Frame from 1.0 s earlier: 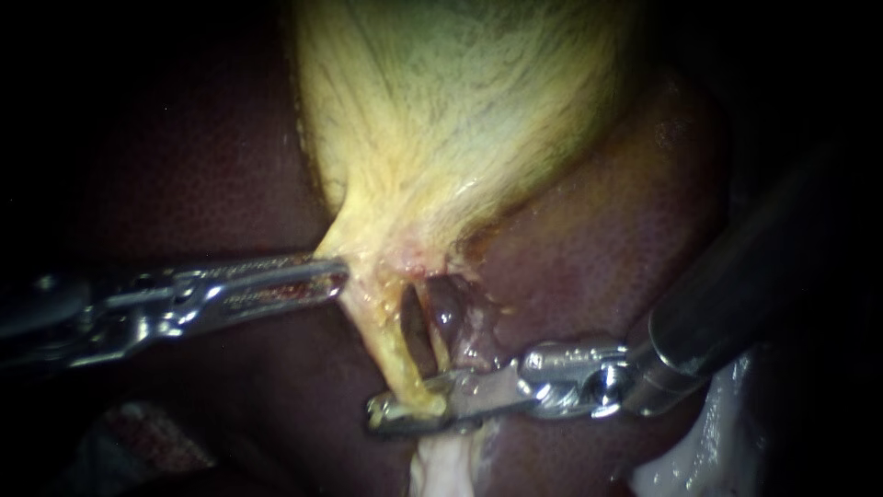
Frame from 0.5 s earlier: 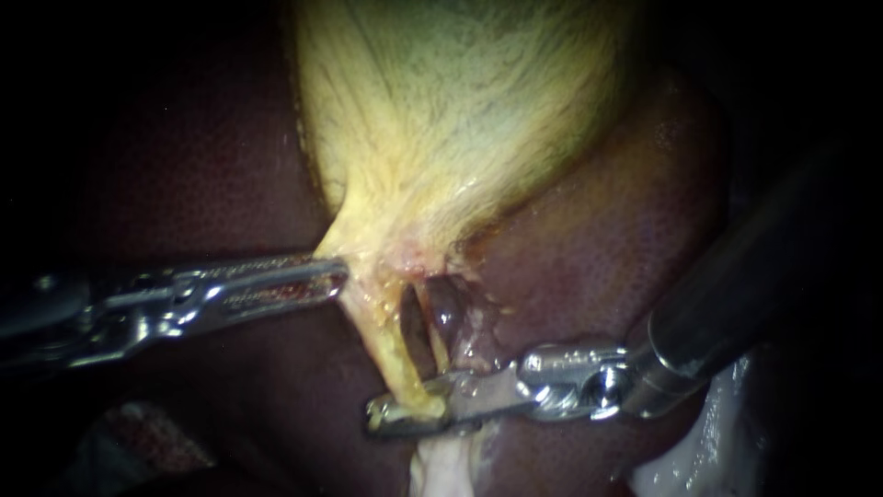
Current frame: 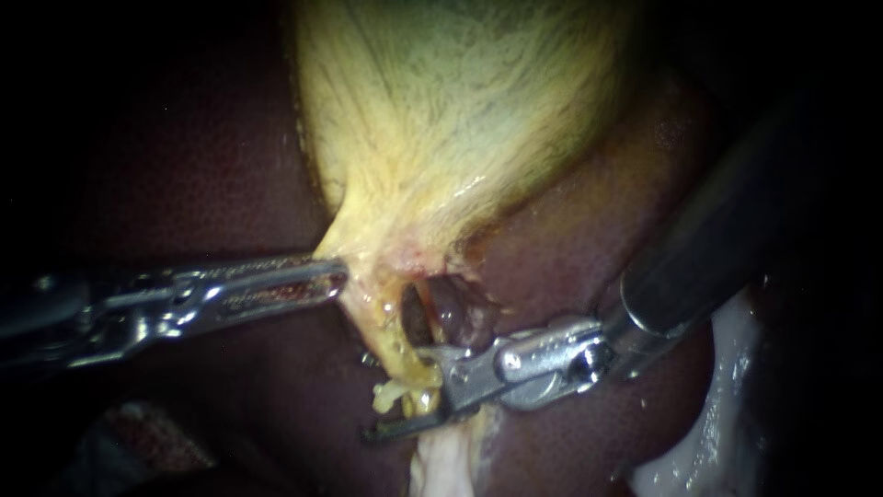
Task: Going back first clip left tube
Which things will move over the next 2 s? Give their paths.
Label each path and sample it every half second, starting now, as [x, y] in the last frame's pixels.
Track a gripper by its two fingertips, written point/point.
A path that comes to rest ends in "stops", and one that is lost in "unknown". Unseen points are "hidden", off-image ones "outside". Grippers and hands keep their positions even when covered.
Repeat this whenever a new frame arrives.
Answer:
left gripper: [346, 265]/[344, 286] [344, 266]/[342, 286] [342, 266]/[339, 287] [344, 261]/[342, 283] [363, 250]/[361, 271]
right gripper: [367, 359]/[363, 435] [406, 336]/[405, 418] [446, 313]/[447, 400] [500, 282]/[502, 375] [518, 277]/[523, 371]

